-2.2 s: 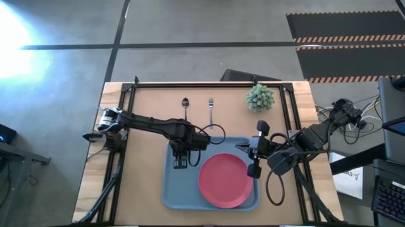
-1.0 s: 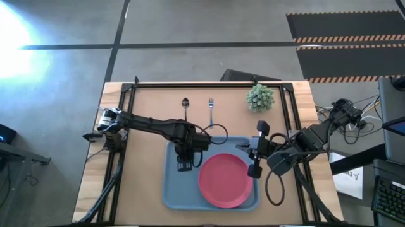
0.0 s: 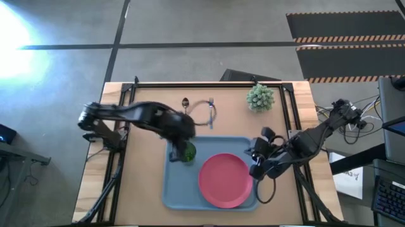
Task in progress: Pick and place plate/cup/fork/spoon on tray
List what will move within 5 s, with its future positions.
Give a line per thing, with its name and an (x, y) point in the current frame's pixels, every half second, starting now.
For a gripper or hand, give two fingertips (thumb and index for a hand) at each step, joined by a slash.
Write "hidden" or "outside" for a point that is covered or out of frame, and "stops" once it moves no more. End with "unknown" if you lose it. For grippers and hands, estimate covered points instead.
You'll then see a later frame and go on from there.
pink plate: (225, 180) (225, 180) (224, 181) (222, 181) (220, 182) (216, 183) (217, 182) (221, 180) (221, 180) (219, 180) (218, 182)
robot's left gripper: (187, 138)/(188, 145) (164, 102)/(167, 109) (165, 106)/(168, 112) stops
robot's right gripper: (245, 153)/(245, 153) (254, 164)/(254, 164) (252, 166)/(252, 166) (250, 169)/(250, 169) (242, 173)/(242, 173) (240, 170)/(240, 170) (246, 165)/(246, 165) (251, 159)/(251, 159) (246, 162)/(246, 162) (246, 170)/(246, 170) (247, 167)/(247, 167)

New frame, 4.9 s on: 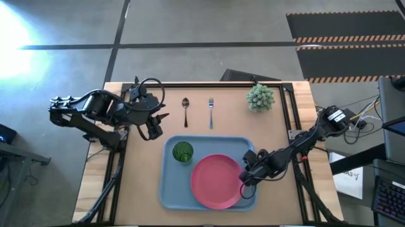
green glass cup: (183, 153) (184, 153) (184, 153) (184, 153) (184, 153) (184, 153) (184, 153) (184, 153) (186, 149) (194, 138) (210, 132)
robot's left gripper: (165, 106)/(168, 113) (165, 106)/(168, 113) (165, 106)/(168, 113) (165, 106)/(168, 113) (165, 106)/(167, 113) (155, 102)/(157, 109) (149, 100)/(151, 108) stops
robot's right gripper: (247, 167)/(247, 167) (246, 165)/(246, 165) (244, 157)/(244, 157) (235, 158)/(235, 158) (217, 148)/(218, 146) (201, 151)/(203, 145) (192, 146)/(193, 139) (189, 149)/(190, 143) (189, 149)/(190, 145) (188, 142)/(188, 142) (218, 118)/(218, 118)

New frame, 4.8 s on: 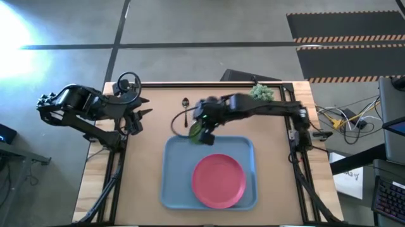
green glass cup: (198, 132) (225, 134) (237, 142) (242, 143) stops
robot's left gripper: (149, 101)/(151, 109) (150, 102)/(153, 109) (151, 102)/(153, 110) (151, 102)/(154, 110) (152, 102)/(154, 109) (152, 102)/(154, 109) (152, 102)/(154, 109) (152, 102)/(154, 109) (152, 102)/(154, 109) (154, 102)/(157, 109) (171, 111)/(175, 116)
robot's right gripper: (202, 124)/(202, 124) (232, 125)/(232, 125) (241, 134)/(241, 134) (248, 135)/(248, 135) (247, 137)/(247, 137) (246, 139)/(246, 139) (247, 139)/(247, 139) (246, 139)/(247, 138) (243, 138)/(246, 135) (240, 121)/(242, 118) (240, 122)/(242, 118)

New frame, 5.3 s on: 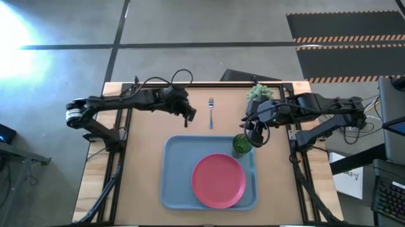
robot's left gripper: (189, 109)/(193, 112) (183, 117)/(187, 119) (189, 113)/(193, 115) (183, 112)/(187, 113) (185, 113)/(189, 114) (185, 114)/(189, 115) (186, 112)/(191, 113) (191, 110)/(194, 110) (189, 112)/(192, 113) (190, 113)/(190, 113) (190, 109)/(190, 109)

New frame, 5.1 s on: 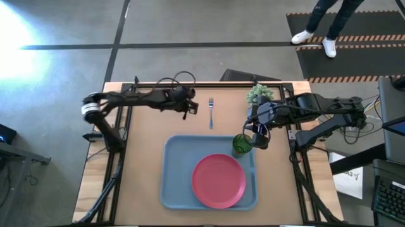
metal spoon: (188, 103) (180, 122) (178, 147) (177, 162) (175, 173) (174, 176) stops
human hand: outside outside outside outside outside outside outside (342, 6)/(345, 12) (283, 13)/(285, 22) (232, 22)/(234, 32) (192, 39)/(197, 47)
robot's left gripper: (188, 106)/(188, 106) (177, 124)/(177, 124) (180, 155)/(180, 155) (179, 166)/(179, 166) (176, 180)/(176, 180) (174, 181)/(174, 181) (173, 179)/(173, 179) (174, 181)/(175, 180) (174, 179)/(177, 179) (185, 142)/(188, 143) (201, 113)/(204, 115)

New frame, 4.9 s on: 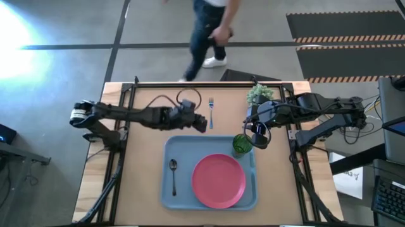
human hand: (211, 36)/(216, 44) (120, 50)/(121, 59) (69, 59)/(70, 71) (38, 111)/(42, 125) (39, 171)/(46, 181) (35, 221)/(42, 226) outside outside outside outside outside
robot's left gripper: (202, 115)/(204, 117) (201, 111)/(205, 112) (205, 115)/(209, 117) (210, 111)/(214, 113) (208, 110)/(212, 112) (214, 109)/(217, 110) (208, 113)/(213, 115) (209, 120)/(215, 122) (211, 118)/(216, 120) (211, 119)/(212, 120) (204, 124)/(204, 124)

